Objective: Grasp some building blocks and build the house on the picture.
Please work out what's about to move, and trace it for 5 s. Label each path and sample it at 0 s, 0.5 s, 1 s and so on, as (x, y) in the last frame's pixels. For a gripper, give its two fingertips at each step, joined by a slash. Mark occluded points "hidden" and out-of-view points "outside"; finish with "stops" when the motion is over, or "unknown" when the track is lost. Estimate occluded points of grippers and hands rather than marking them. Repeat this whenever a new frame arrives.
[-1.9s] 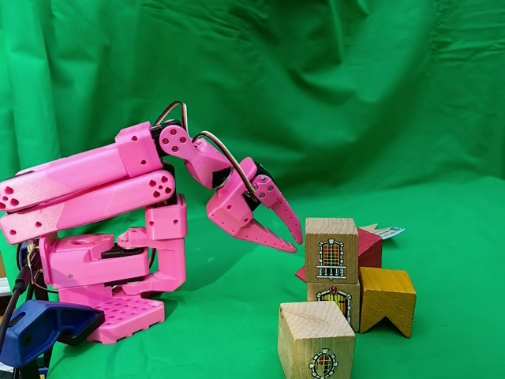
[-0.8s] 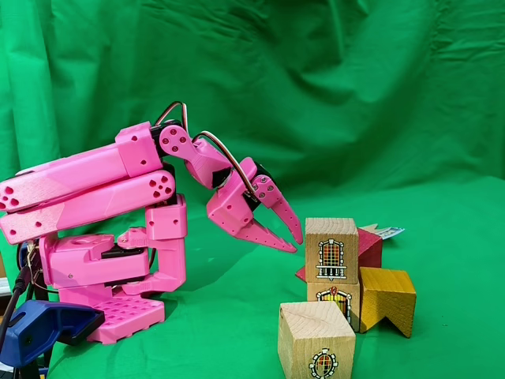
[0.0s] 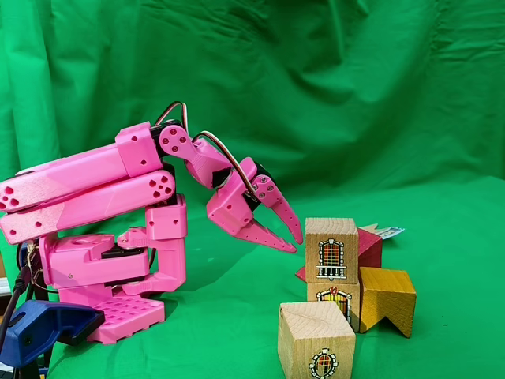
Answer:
pink gripper: (296, 250)/(301, 243) (296, 250)/(301, 243) (301, 231)/(306, 223) (311, 191)/(314, 183) (335, 173)/(340, 164) (360, 155)/(365, 145) (368, 200)/(376, 189) (308, 239)/(319, 232) (289, 265)/(301, 261) (307, 285)/(321, 283) (302, 302)/(320, 298)

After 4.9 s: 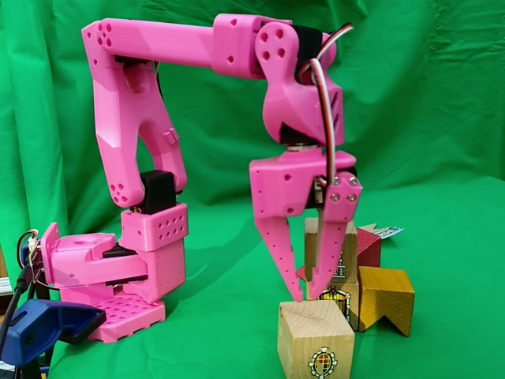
pink gripper: (299, 301)/(314, 298) (314, 305)/(345, 298) (330, 309)/(376, 299) (296, 322)/(353, 313) (286, 306)/(361, 293) (277, 311)/(351, 302) (274, 321)/(348, 313) (283, 340)/(358, 330) (281, 343)/(357, 333) (279, 346)/(356, 335) (278, 347)/(354, 335)

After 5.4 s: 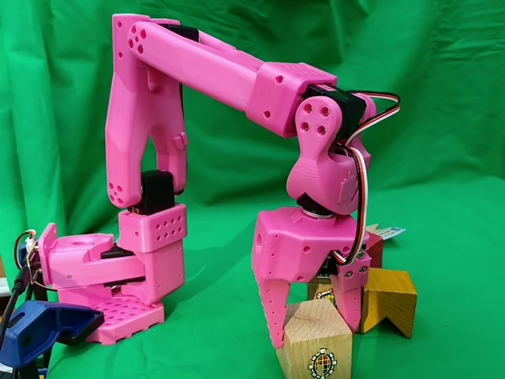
wooden cube with round window: (314, 343) (340, 318) (393, 275) (412, 264) (437, 253) (427, 220) (428, 197) (419, 203) (410, 209) (400, 223) (375, 224)
wooden cube with balcony window: (331, 250) (331, 250) (331, 250) (331, 250) (331, 250) (331, 250) (331, 250) (331, 250) (331, 250) (328, 250) (316, 249)
pink gripper: (278, 347)/(352, 335) (300, 323)/(376, 303) (348, 284)/(425, 252) (362, 272)/(450, 247) (386, 259)/(480, 238) (381, 227)/(466, 207) (387, 206)/(459, 186) (382, 211)/(449, 191) (376, 216)/(438, 197) (366, 226)/(429, 213) (341, 223)/(404, 218)

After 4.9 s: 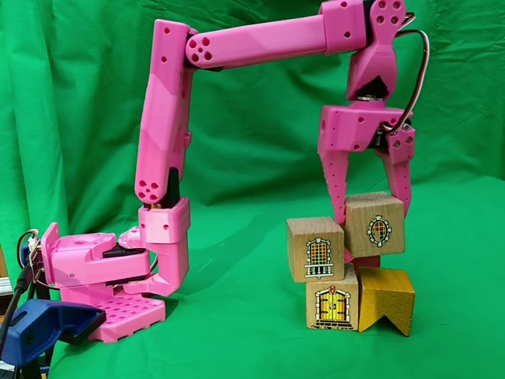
wooden cube with round window: (374, 224) (379, 222) (384, 229) (398, 241) (402, 257) (402, 257) (402, 257) (402, 257) (402, 257) (400, 257) (394, 256)
pink gripper: (340, 223)/(403, 219) (345, 222)/(410, 216) (352, 228)/(416, 222) (365, 235)/(432, 231) (366, 231)/(437, 230) (371, 211)/(441, 203) (394, 189)/(437, 181) (446, 218)/(477, 210) (464, 240)/(494, 232) (459, 251)/(489, 245) (443, 257)/(471, 253)

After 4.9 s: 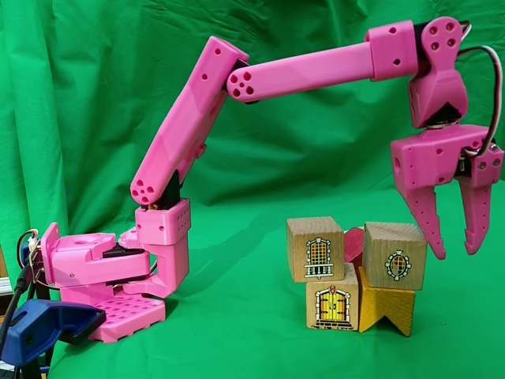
wooden cube with balcony window: (316, 249) (316, 249) (316, 249) (316, 249) (316, 249) (316, 249) (316, 249) (331, 248) stops
pink gripper: (442, 258)/(470, 254) (445, 253)/(474, 249) (419, 195)/(449, 188) (389, 159)/(415, 151) (319, 185)/(331, 182) (252, 215)/(263, 214) (254, 240)/(265, 240) (275, 246)/(286, 246) (268, 247)/(279, 246) (262, 248)/(271, 247) (256, 249)/(264, 248)

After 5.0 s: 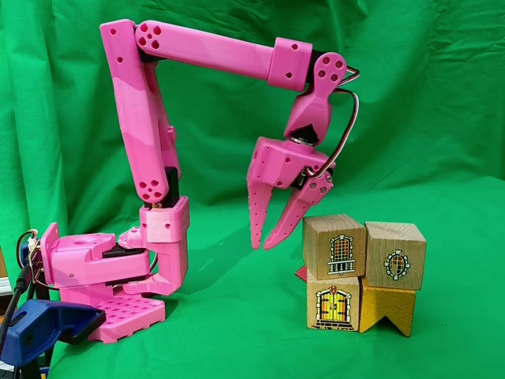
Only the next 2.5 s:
wooden cube with round window: (395, 256) (395, 256) (395, 256) (404, 256) stops
wooden cube with balcony window: (335, 246) (335, 246) (338, 246) (349, 247) stops
pink gripper: (256, 249)/(264, 248) (270, 241)/(280, 240) (281, 236)/(291, 234) (302, 231)/(312, 228) (297, 237)/(307, 234) (287, 217)/(296, 214)

